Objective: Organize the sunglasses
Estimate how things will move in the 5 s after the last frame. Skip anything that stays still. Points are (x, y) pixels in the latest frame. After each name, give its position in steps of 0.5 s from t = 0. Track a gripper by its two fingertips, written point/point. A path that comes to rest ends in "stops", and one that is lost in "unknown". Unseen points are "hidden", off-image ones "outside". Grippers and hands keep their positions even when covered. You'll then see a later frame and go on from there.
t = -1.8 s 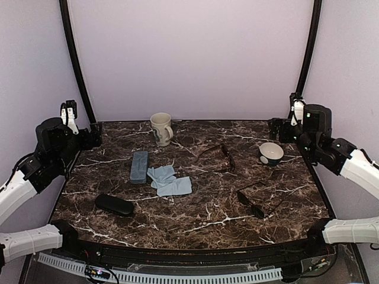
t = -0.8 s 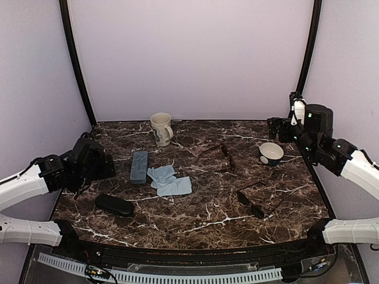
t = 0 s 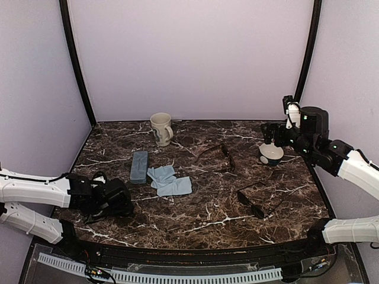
black glasses case: (114, 205) (114, 205) (116, 209) (120, 211) (121, 210) (148, 193) (181, 178) (192, 172) (195, 170) stops
robot's left gripper: (102, 209)/(126, 201) (101, 208)/(122, 197) (106, 204)/(127, 195) (110, 211)/(132, 207) (111, 211)/(127, 211) (141, 194)/(155, 197) (181, 183)/(191, 186) (191, 177)/(198, 178) (195, 177)/(199, 178) stops
robot's right gripper: (261, 126)/(284, 124) (260, 126)/(283, 125) (259, 127)/(282, 126) (258, 128)/(281, 126) (256, 130)/(278, 128) (236, 144)/(255, 139) (208, 161)/(217, 157) (202, 166)/(207, 159) (202, 172)/(200, 166) (201, 169)/(198, 165) (200, 168)/(198, 164)

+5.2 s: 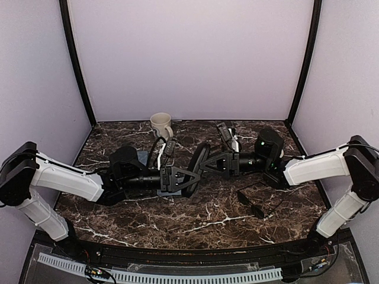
black glasses case: (196, 170) (197, 173) (198, 173) (198, 175) (199, 177) (196, 176) (195, 176) (193, 181) (182, 205) (183, 219) (196, 214)
robot's left gripper: (197, 178)/(199, 178) (195, 179)/(199, 180) (192, 180)/(198, 182) (193, 182)/(197, 185) (194, 184)/(196, 187) (189, 184)/(193, 187) (186, 182)/(190, 185) (182, 184)/(191, 188) (174, 204)/(182, 206) (174, 219)/(179, 219) (193, 209)/(198, 207)
robot's right gripper: (201, 166)/(198, 164) (201, 169)/(199, 166) (202, 170)/(200, 167) (203, 174)/(201, 170) (207, 175)/(204, 170) (206, 174)/(206, 172) (209, 172)/(211, 171) (213, 167)/(219, 165) (226, 174)/(240, 172) (226, 176)/(240, 174) (223, 178)/(237, 176)

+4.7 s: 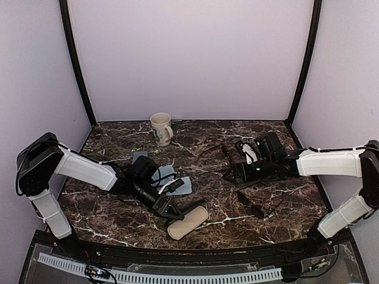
black glasses case: (187, 219) (201, 211) (209, 206) (206, 200) (204, 197) (203, 197) (203, 197) (203, 197) (203, 197) (203, 197) hidden
light blue cleaning cloth: (174, 186) (174, 186) (174, 186) (174, 186) (174, 186) (174, 186) (174, 186) (174, 186) (170, 190) (162, 199) (155, 208)
robot's left gripper: (177, 219)/(182, 219) (201, 204)/(205, 202) (199, 205)/(204, 202) (195, 204)/(204, 203) (185, 189)/(197, 193) (171, 183)/(180, 187) (161, 190)/(169, 195) (160, 192)/(166, 195) (158, 196)/(158, 197) (145, 203)/(146, 203) (138, 218)/(138, 219)
robot's right gripper: (224, 177)/(238, 175) (223, 178)/(237, 175) (223, 177)/(238, 174) (223, 177)/(237, 174) (222, 177)/(237, 175) (222, 179)/(236, 176) (221, 179)/(235, 176) (220, 179)/(235, 177) (220, 180)/(234, 177) (201, 191)/(212, 182) (174, 222)/(181, 211)

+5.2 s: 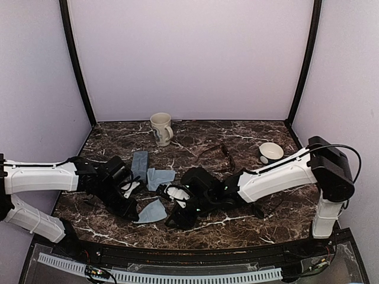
light blue cleaning cloth: (152, 212) (152, 213) (152, 213) (154, 213) (160, 211) (165, 208) (169, 206) stops
robot's left gripper: (137, 220)/(138, 220) (137, 221)/(138, 221) (139, 221)/(139, 221) (141, 221)/(141, 221) (144, 217)/(149, 218) (147, 213)/(162, 221) (153, 213)/(168, 224) (156, 213)/(165, 219) (149, 211)/(158, 216) (152, 211)/(164, 218) (157, 211)/(163, 216)
robot's right gripper: (166, 225)/(172, 214) (161, 221)/(167, 213) (162, 218)/(165, 213) (164, 215)/(164, 215) (166, 203)/(166, 203) (168, 196)/(168, 196) (173, 193)/(174, 193) (175, 193)/(175, 193) (175, 194)/(175, 193) stops

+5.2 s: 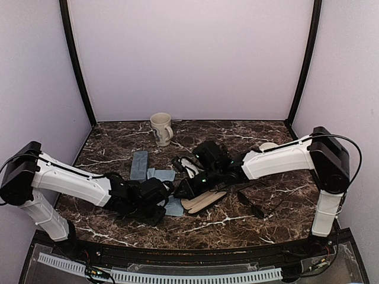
light blue cleaning cloth: (171, 205) (170, 204) (168, 203) (166, 201) (164, 198) (164, 197) (164, 196) (164, 196) (165, 195) (167, 193) (167, 192)
robot's left gripper: (157, 210)/(163, 215) (156, 207)/(161, 210) (154, 203)/(161, 206) (150, 192)/(167, 201) (147, 190)/(167, 200) (151, 188)/(172, 198) (144, 186)/(164, 195) (140, 188)/(155, 194) (142, 193)/(155, 197) (143, 194)/(159, 199) (149, 204)/(159, 209)
robot's right gripper: (175, 196)/(175, 196) (176, 194)/(176, 194) (174, 190)/(174, 190) (169, 187)/(169, 187) (167, 186)/(167, 186) (167, 184)/(167, 184) (169, 182)/(169, 182) (169, 182)/(169, 182) (169, 184)/(169, 184) (171, 175)/(171, 175) (171, 174)/(178, 174)

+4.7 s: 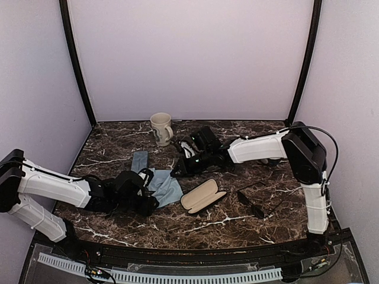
light blue cleaning cloth: (167, 192) (166, 192) (161, 196) (153, 205) (149, 211) (148, 212) (148, 212) (151, 211) (156, 209) (160, 221) (160, 228)
robot's left gripper: (145, 199)/(158, 204) (151, 204)/(160, 208) (150, 208)/(151, 208) (137, 219)/(137, 219) (134, 226)/(135, 227) (136, 226)/(137, 226) (137, 225)/(137, 226) (138, 223)/(139, 223) (142, 210)/(143, 210) (143, 220)/(144, 221) (138, 227)/(138, 227)
robot's right gripper: (172, 175)/(173, 175) (174, 174)/(180, 174) (175, 171)/(182, 171) (165, 199)/(171, 195) (163, 216)/(169, 212) (160, 219)/(165, 214) (160, 220)/(163, 216) (165, 218)/(165, 218) (165, 200)/(165, 199) (169, 218)/(169, 218) (172, 224)/(173, 224)

